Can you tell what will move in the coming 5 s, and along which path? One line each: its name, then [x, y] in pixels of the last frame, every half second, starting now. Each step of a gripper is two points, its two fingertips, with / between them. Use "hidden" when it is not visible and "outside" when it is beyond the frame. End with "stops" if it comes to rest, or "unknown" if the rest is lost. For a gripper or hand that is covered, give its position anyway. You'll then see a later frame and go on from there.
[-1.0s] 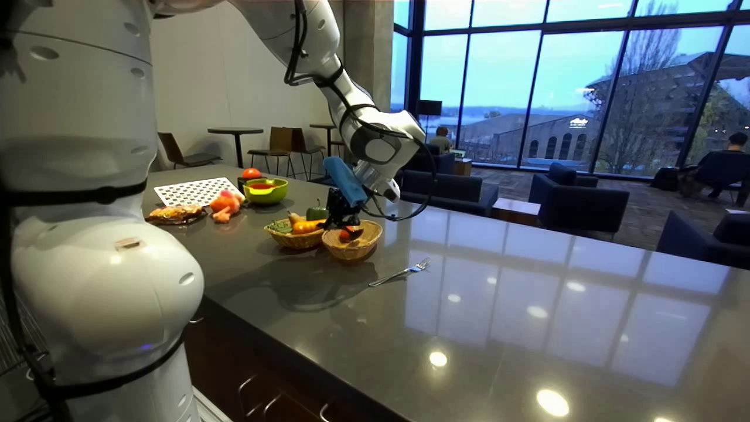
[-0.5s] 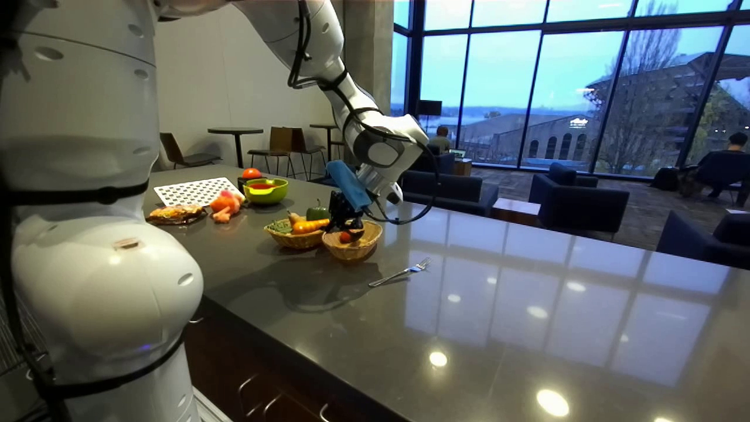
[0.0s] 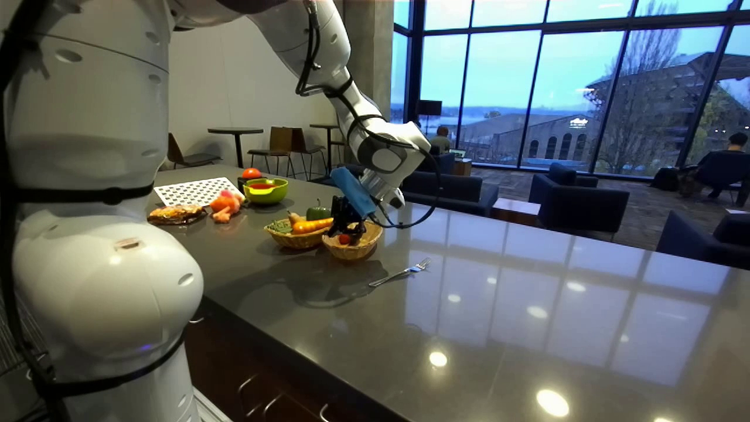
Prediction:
small red toy fruit: [345, 238] [339, 232] [331, 225] [333, 222] [336, 219] [344, 217] [354, 215] [357, 208] [351, 196] [339, 188] [323, 191]
gripper: [330, 237]/[330, 236] [326, 230]/[325, 229] [325, 223]/[324, 222] [325, 218]/[324, 216] [331, 220]/[330, 219] [334, 221]/[333, 220] [348, 217]/[348, 215] [354, 212]/[354, 211] [348, 197]/[347, 196] [335, 190]/[335, 189] [320, 193]/[319, 192]

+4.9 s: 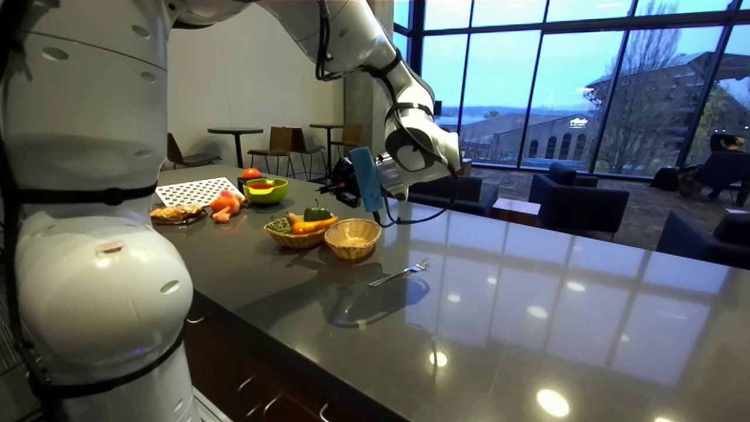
small red toy fruit: [325, 190] [311, 198] [304, 206] [299, 216] [298, 219] hidden hidden hidden hidden hidden hidden
gripper: [322, 193]/[321, 191] [308, 200]/[308, 199] [300, 209]/[300, 208] [298, 219]/[298, 217] [296, 218]/[295, 217] [296, 208]/[296, 207] [305, 196]/[304, 195] [319, 192]/[318, 191] [327, 194]/[327, 192] [332, 195]/[332, 194] [333, 196]/[333, 195]

